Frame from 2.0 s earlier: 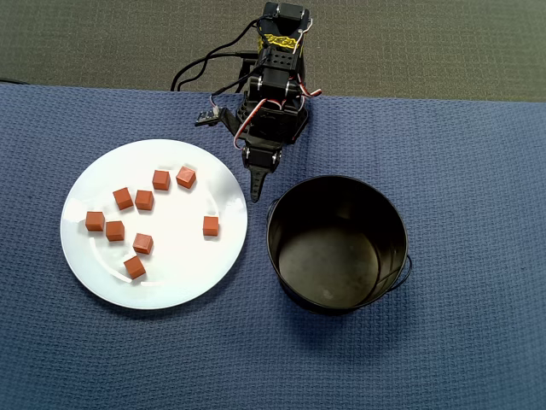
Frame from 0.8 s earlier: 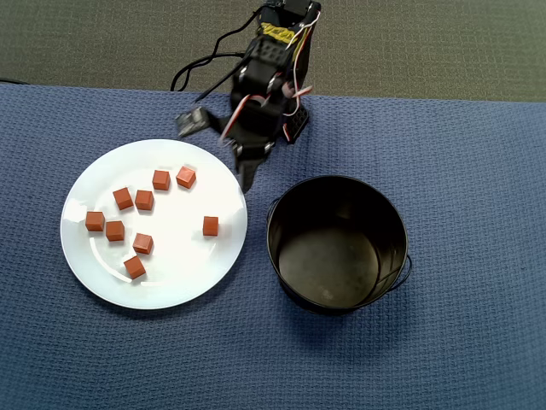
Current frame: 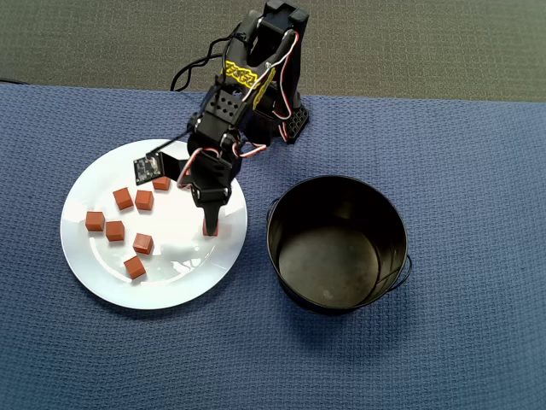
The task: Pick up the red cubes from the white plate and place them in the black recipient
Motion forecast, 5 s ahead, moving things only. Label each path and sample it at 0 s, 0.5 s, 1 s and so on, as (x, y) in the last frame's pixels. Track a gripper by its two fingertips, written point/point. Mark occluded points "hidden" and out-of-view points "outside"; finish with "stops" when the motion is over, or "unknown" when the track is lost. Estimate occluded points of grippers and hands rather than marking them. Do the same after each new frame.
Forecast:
red cube: (211, 226) (211, 226) (211, 225) (239, 202) (281, 208) (328, 237) (346, 249) stops
gripper: (205, 209)/(209, 226) (207, 221)/(208, 232) (207, 221)/(208, 225) (205, 198)/(205, 200) (317, 211)/(326, 227) (202, 184)/(209, 206) (190, 174)/(187, 193) (190, 158)/(181, 172) (185, 170)/(177, 184) (184, 175)/(181, 182) (188, 172)/(187, 174)

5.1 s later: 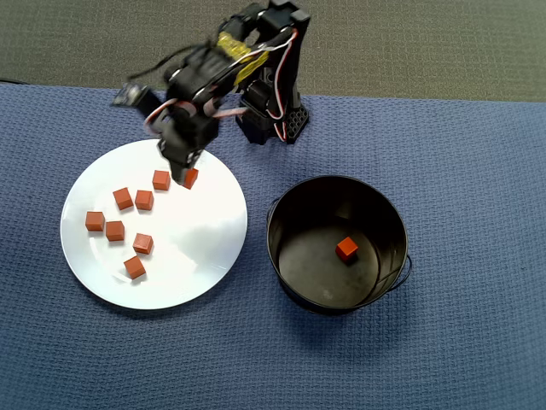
red cube: (346, 249) (346, 249) (366, 245) stops
red cube: (189, 177) (305, 208) (315, 266) stops
red cube: (161, 180) (161, 180) (161, 180) (161, 180) (161, 180) (161, 180) (161, 179) (170, 178) (294, 226) (351, 247) (351, 247)
gripper: (190, 172)/(189, 174) (302, 202)/(302, 204) (237, 182)/(245, 207) (167, 181)/(173, 206) (175, 170)/(174, 190) (169, 168)/(166, 185) (163, 175)/(161, 184) (162, 173)/(161, 175) (302, 211)/(304, 214) (198, 200)/(205, 224) (156, 191)/(152, 214)

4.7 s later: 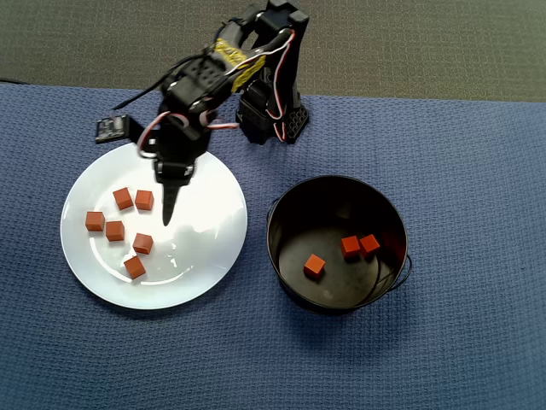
red cube: (144, 200) (144, 200) hidden hidden (185, 194) (302, 201) (346, 226) stops
gripper: (164, 194)/(164, 220) (156, 196)/(152, 218) (153, 197)/(152, 216) (144, 199)/(144, 202) (175, 189)/(174, 191) (301, 194)/(307, 204) (180, 186)/(189, 209) (151, 184)/(151, 204) (128, 186)/(137, 204) (122, 190)/(128, 206) (115, 193)/(118, 201)

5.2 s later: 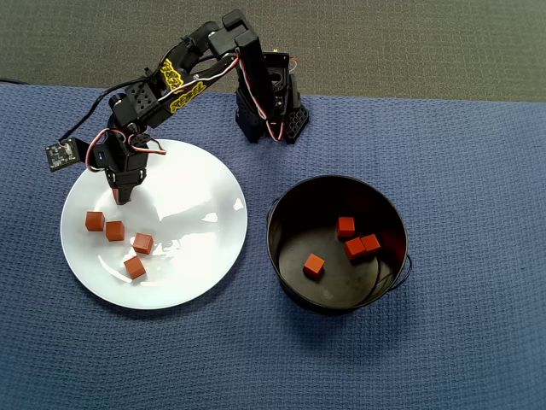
red cube: (122, 195) (127, 193) (249, 190) (321, 235) (364, 262) (364, 262) (364, 262) (364, 262) (364, 262) (364, 262) (368, 261)
red cube: (143, 243) (143, 243) (143, 243) (143, 243) (143, 243) (143, 243) (143, 243) (143, 243) (138, 220) (245, 217) (333, 263)
gripper: (115, 193)/(116, 196) (125, 190)/(125, 192) (249, 190)/(250, 192) (232, 200)/(246, 216) (137, 204)/(134, 217) (152, 222)/(146, 235) (149, 231)/(144, 245) (149, 236)/(145, 247) (145, 227)/(144, 230) (218, 199)/(218, 200) (305, 203)/(324, 219)

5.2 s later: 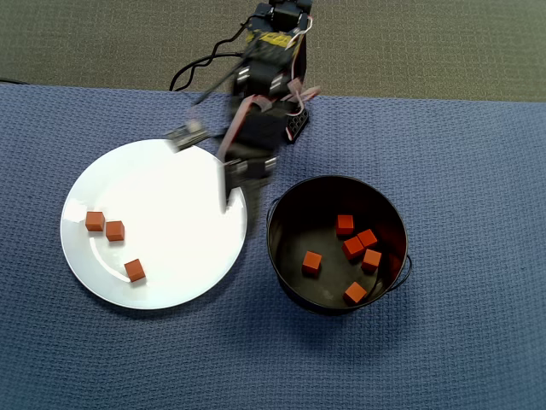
red cube: (135, 270) (135, 270) (135, 270) (135, 270) (133, 268) (138, 243) (226, 234) (354, 270) (369, 274) stops
gripper: (228, 217)/(244, 236) (142, 242)/(165, 264) (124, 254)/(136, 274) (124, 262)/(132, 278) (126, 264)/(130, 275) (120, 259)/(120, 261) (231, 224)/(232, 226) (238, 226)/(256, 243) (121, 219)/(136, 235) (105, 226)/(121, 241) (98, 231)/(114, 246)

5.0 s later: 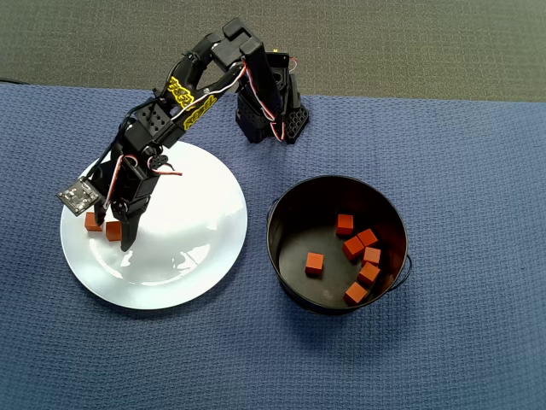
red cube: (115, 231) (115, 231) (115, 231) (115, 231) (104, 245) (100, 247) (100, 246) (99, 244) (99, 239) (102, 237) (106, 227)
red cube: (94, 221) (96, 213) (98, 210) (100, 207) (101, 207) hidden hidden hidden hidden hidden (101, 206)
gripper: (98, 231)/(114, 246) (94, 233)/(107, 247) (92, 232)/(103, 244) (103, 230)/(113, 242) (106, 231)/(107, 233) (94, 237)/(108, 253) (93, 243)/(105, 257) (88, 245)/(92, 250) (92, 244)/(95, 248) (94, 244)/(95, 246) (132, 222)/(132, 224)

